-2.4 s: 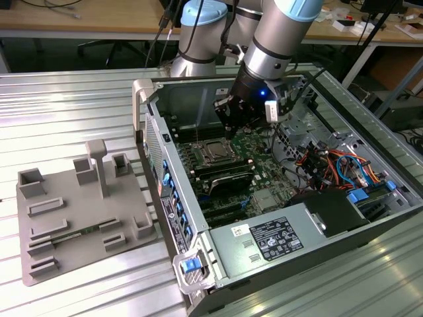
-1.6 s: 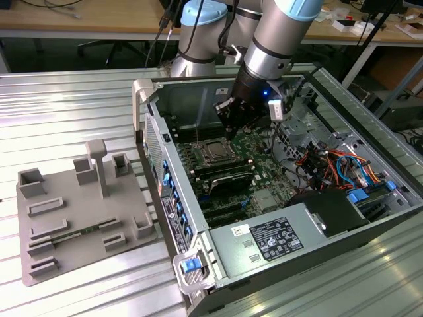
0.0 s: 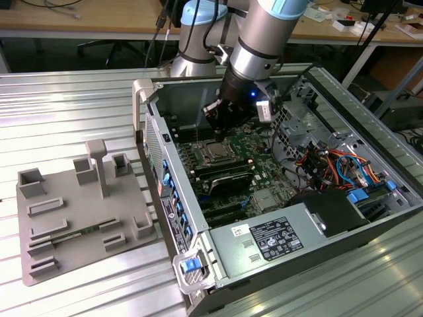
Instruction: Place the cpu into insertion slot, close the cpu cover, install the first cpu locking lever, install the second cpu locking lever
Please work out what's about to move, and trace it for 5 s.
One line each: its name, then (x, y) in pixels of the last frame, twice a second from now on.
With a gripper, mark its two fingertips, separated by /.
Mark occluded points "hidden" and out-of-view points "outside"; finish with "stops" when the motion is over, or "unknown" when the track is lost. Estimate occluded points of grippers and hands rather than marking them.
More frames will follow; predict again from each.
first metal CPU locking lever: (197, 133) (197, 133) (197, 133) (197, 133) (198, 132) (200, 133) (204, 133) (207, 134) stops
gripper: (218, 139)/(218, 139) (212, 139)/(212, 139) (205, 140)/(205, 140) (206, 134)/(206, 134) (196, 132)/(196, 132) (193, 127)/(193, 127) (190, 123)/(190, 123) (197, 123)/(197, 123) (204, 124)/(204, 124) (207, 126)/(206, 126) (211, 126)/(211, 127)

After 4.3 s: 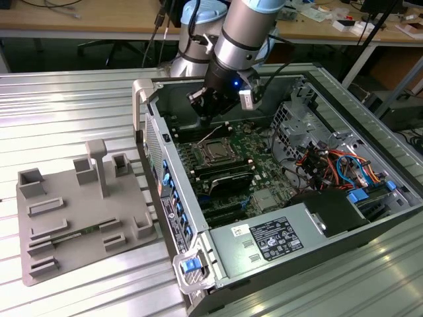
gripper: (205, 125)/(204, 125) (210, 126)/(210, 126) (211, 128)/(211, 128) (210, 129)/(210, 129) (209, 132)/(209, 132) (213, 133)/(213, 133) (216, 134)/(216, 134) (216, 135)/(216, 135) (216, 136)/(216, 136) stops

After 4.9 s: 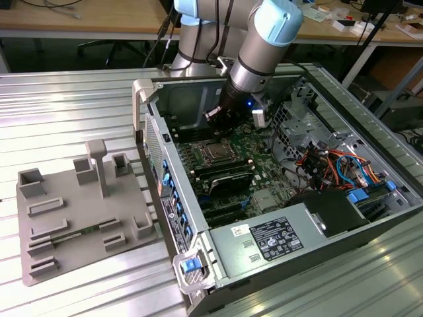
gripper: (216, 138)/(216, 138) (218, 139)/(218, 139) (218, 138)/(218, 138) (219, 135)/(219, 135) (220, 131)/(220, 131) (222, 131)/(222, 131) (224, 135)/(224, 135) (227, 140)/(227, 140) (229, 143)/(229, 143) stops

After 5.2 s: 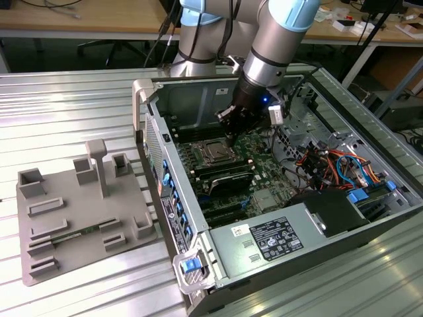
gripper: (230, 143)/(229, 143) (231, 144)/(231, 145) (232, 146)/(232, 146) (234, 147)/(233, 147) (234, 149)/(234, 149) (235, 151)/(235, 151) (236, 152)/(236, 152) (238, 155)/(237, 155) (239, 157)/(238, 157) (238, 159)/(238, 159) (233, 159)/(233, 160)

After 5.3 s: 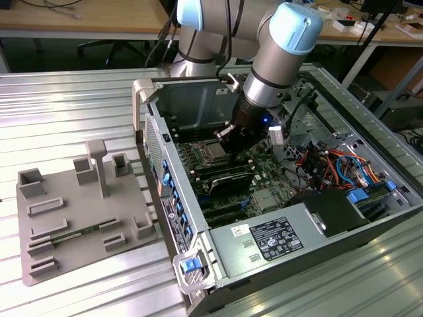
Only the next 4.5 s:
gripper: (229, 160)/(229, 160) (226, 161)/(226, 161) (225, 161)/(225, 161) (225, 161)/(225, 161) (224, 161)/(224, 161) (223, 161)/(223, 161) (221, 162)/(221, 162) (213, 163)/(213, 163) (208, 164)/(208, 164) (206, 164)/(206, 164)

